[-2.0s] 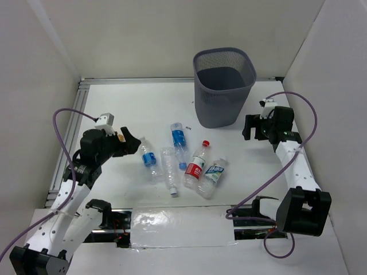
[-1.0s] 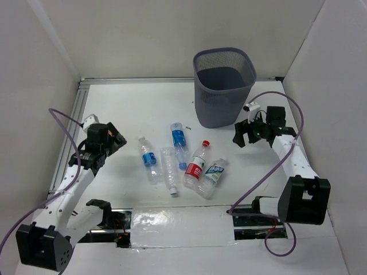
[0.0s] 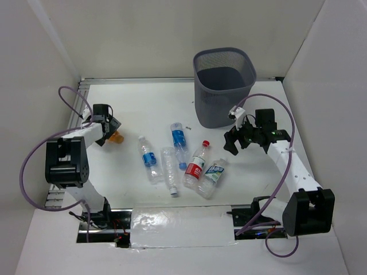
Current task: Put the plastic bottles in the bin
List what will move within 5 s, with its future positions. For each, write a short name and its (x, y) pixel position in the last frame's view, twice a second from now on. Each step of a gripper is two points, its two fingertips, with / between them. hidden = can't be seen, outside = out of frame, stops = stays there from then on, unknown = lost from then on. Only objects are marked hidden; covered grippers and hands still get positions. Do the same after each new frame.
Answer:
small orange bottle: (114, 136) (117, 129) (179, 57) (208, 70) (216, 100) (213, 100) (217, 100) hidden (217, 101) stops
bottle with green and white label: (212, 178) (212, 178) (212, 178) (212, 178) (211, 178) (209, 181) (207, 180) (202, 108) (210, 81) (220, 95) (220, 99)
blue-label bottle with white cap: (150, 160) (150, 160) (150, 160) (150, 160) (150, 160) (150, 160) (150, 160) (150, 160) (150, 160) (144, 162) (161, 107)
robot's left gripper: (104, 140)/(115, 127) (110, 134)/(119, 125) (176, 60)/(186, 57) (209, 63)/(223, 60) (200, 61)/(216, 58) (138, 136)/(156, 132) (131, 164)/(148, 156) (135, 163)/(153, 156) (135, 161)/(152, 154) (138, 165)/(152, 160) (152, 135)/(161, 133)
robot's right gripper: (224, 147)/(236, 135) (226, 145)/(230, 139) (225, 151)/(226, 148) (223, 156)/(228, 143) (226, 177)/(222, 157) (221, 182)/(210, 165) (214, 183)/(206, 173) (207, 131)/(207, 114) (214, 78)/(228, 61) (225, 73)/(243, 56) (230, 105)/(232, 102)

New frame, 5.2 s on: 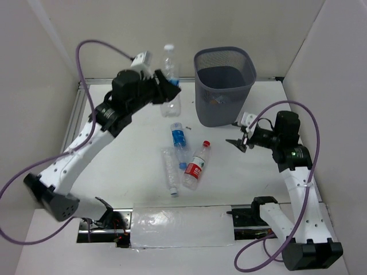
bottle with green and white label: (220, 99) (220, 94) (220, 92) (216, 94) (211, 97) (211, 97) (211, 97) (211, 97) (211, 97) hidden hidden
blue-label bottle with white cap: (170, 81) (212, 52) (214, 48) (214, 59) (217, 76) (222, 77) (220, 76) (219, 75) (219, 75) hidden (222, 82)
red-label bottle with red cap: (196, 166) (196, 166) (196, 166) (196, 166) (196, 166) (196, 166) (196, 165) (191, 147) (196, 96) (205, 78) (207, 92)
clear unlabelled bottle: (170, 171) (170, 171) (170, 171) (170, 171) (170, 171) (170, 171) (170, 171) (170, 171) (171, 171) (170, 170) (167, 158)
grey mesh bin: (224, 87) (225, 82) (226, 80) (222, 82) (216, 84) stops
robot's left gripper: (172, 89)/(181, 88) (217, 64)/(226, 63) (214, 53)/(222, 50) (211, 62)/(222, 60) (204, 59)/(223, 59) (167, 72)/(188, 71) (133, 167)/(150, 163) (146, 165)/(162, 161) (155, 168)/(171, 167) (159, 171)/(175, 171) (162, 168)/(174, 169)
robot's right gripper: (226, 139)/(232, 124) (224, 162)/(229, 145) (224, 167)/(228, 150) (224, 167)/(228, 150) (223, 169)/(227, 148) (218, 174)/(211, 155) (202, 175)/(191, 160) (200, 165)/(194, 157) (187, 89)/(191, 76) (200, 74)/(214, 59) (212, 88)/(212, 87)

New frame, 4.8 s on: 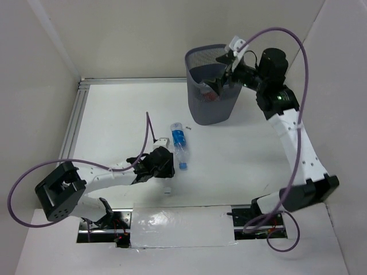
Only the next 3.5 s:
clear unlabelled bottle: (167, 169) (178, 112) (202, 52) (209, 59) (210, 75) (210, 85) stops
blue-label bottle with blue cap: (179, 146) (179, 146) (179, 146) (179, 144) (179, 142) (172, 133) (158, 105) (202, 76)
robot's left gripper: (164, 170)/(174, 171) (171, 102)/(183, 102) (201, 55)/(212, 55) (195, 51)/(215, 50) (130, 126)/(148, 126) (122, 155)/(139, 153) (127, 153)/(144, 151) (135, 149)/(153, 149)
robot's right gripper: (203, 79)/(215, 60) (214, 134)/(218, 127) (216, 153)/(224, 138) (208, 158)/(216, 145) (174, 153)/(187, 143) (178, 149)/(185, 144) (157, 116)/(163, 107) (210, 62)/(221, 57)

